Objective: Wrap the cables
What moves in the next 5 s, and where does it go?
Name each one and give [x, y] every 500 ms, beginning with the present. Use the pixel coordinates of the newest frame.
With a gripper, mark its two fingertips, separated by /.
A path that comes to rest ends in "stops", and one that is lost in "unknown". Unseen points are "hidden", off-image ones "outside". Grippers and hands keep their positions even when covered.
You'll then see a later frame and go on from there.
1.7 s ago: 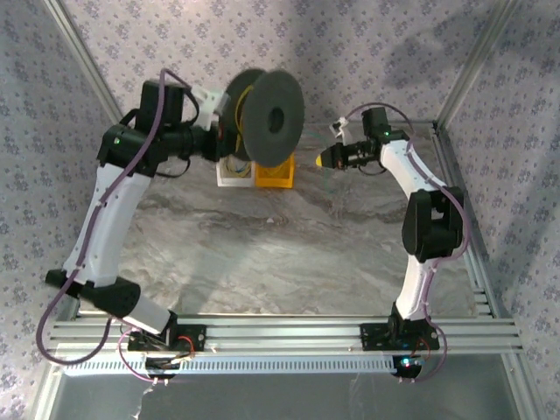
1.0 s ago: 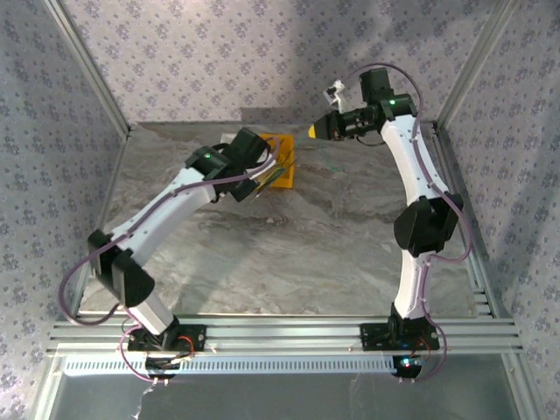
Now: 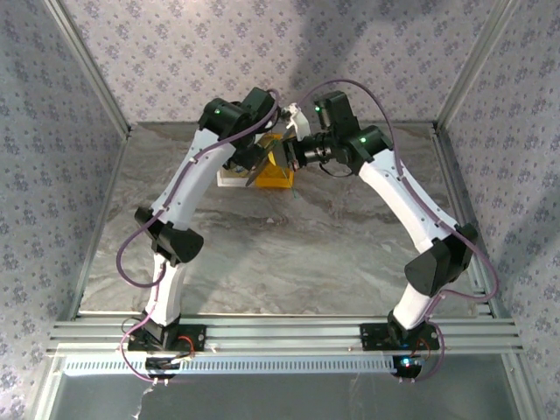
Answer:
dark grey spool: [255, 156] [249, 149] [242, 143] [244, 137] [265, 123] [281, 133] [289, 152] [292, 152] [294, 159] [299, 177] [317, 167]
thin green cable: [280, 166] [270, 150] [260, 134] hidden [290, 114] [315, 125] [319, 148] [321, 148] [327, 153] [339, 156] [339, 137]
robot's left gripper: [235, 154]/[237, 155] [232, 151]/[233, 151] [223, 145]/[224, 146] [218, 138]/[220, 139] [241, 122]/[242, 123] [252, 148]/[253, 149] [255, 157]/[256, 158] [258, 158]/[259, 160] [261, 161]/[262, 163] [269, 189]/[269, 190] [295, 176]/[296, 177]
robot's right gripper: [269, 158]/[269, 158] [263, 159]/[267, 157] [264, 164]/[269, 161] [266, 169]/[274, 164] [328, 149]/[349, 150] [370, 131]/[388, 142] [366, 153]/[378, 160] [367, 160]/[377, 165] [373, 162]/[374, 162] [397, 121]/[397, 121] [362, 82]/[363, 82]

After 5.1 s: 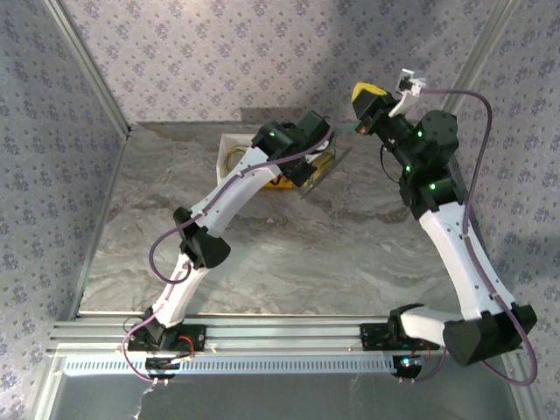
dark grey spool: [320, 165] [296, 139] [307, 97] [317, 81] [317, 115] [318, 149] [318, 172] [316, 178] [314, 182] [308, 181] [308, 184]
thin green cable: [339, 133] [305, 136] [312, 143] [333, 133] [333, 142] [333, 150] [331, 159] [326, 168] [321, 175] [315, 175] [317, 178]
robot's left gripper: [293, 169]/[294, 170] [272, 148]/[274, 148] [284, 118]/[286, 118] [296, 109]/[297, 109] [287, 160]/[288, 161] [285, 181]/[286, 182] [280, 179]/[281, 180] [282, 183]/[283, 185] [283, 184]/[284, 185] [274, 186]/[275, 188] [265, 198]/[266, 199]
robot's right gripper: [358, 86]/[358, 86] [314, 136]/[315, 136] [333, 164]/[334, 164] [358, 149]/[358, 149] [368, 120]/[368, 120] [354, 115]/[354, 115] [343, 130]/[343, 131] [339, 150]/[340, 150] [334, 151]/[334, 151] [319, 158]/[319, 158] [330, 141]/[338, 138]

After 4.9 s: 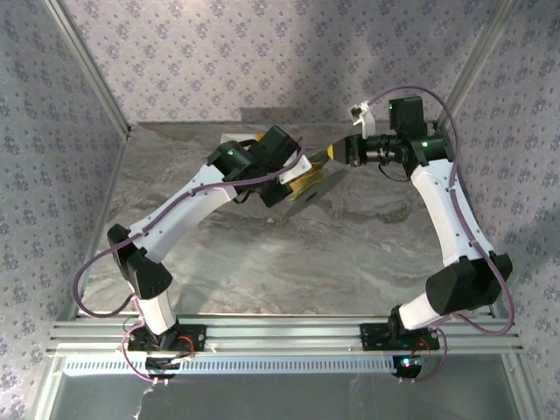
dark grey spool: [309, 183] [305, 187] [300, 192] [296, 196] [301, 208] [305, 219] [288, 228] stops
robot's left gripper: [277, 187]/[278, 188] [251, 209]/[252, 211] [262, 205]/[263, 206] [268, 204]/[269, 205] [266, 195]/[272, 202] [181, 155]/[217, 168] [165, 184]/[201, 192] [164, 191]/[199, 196] [163, 186]/[199, 189] [161, 186]/[196, 187] [152, 219]/[183, 214]
robot's right gripper: [328, 151]/[331, 150] [354, 136]/[375, 126] [340, 183]/[353, 172] [319, 196]/[323, 183] [320, 194]/[320, 193] [317, 207]/[318, 207] [292, 213]/[292, 213] [291, 209]/[295, 210] [297, 200]/[316, 195] [361, 187]/[395, 176] [380, 215]/[411, 219]

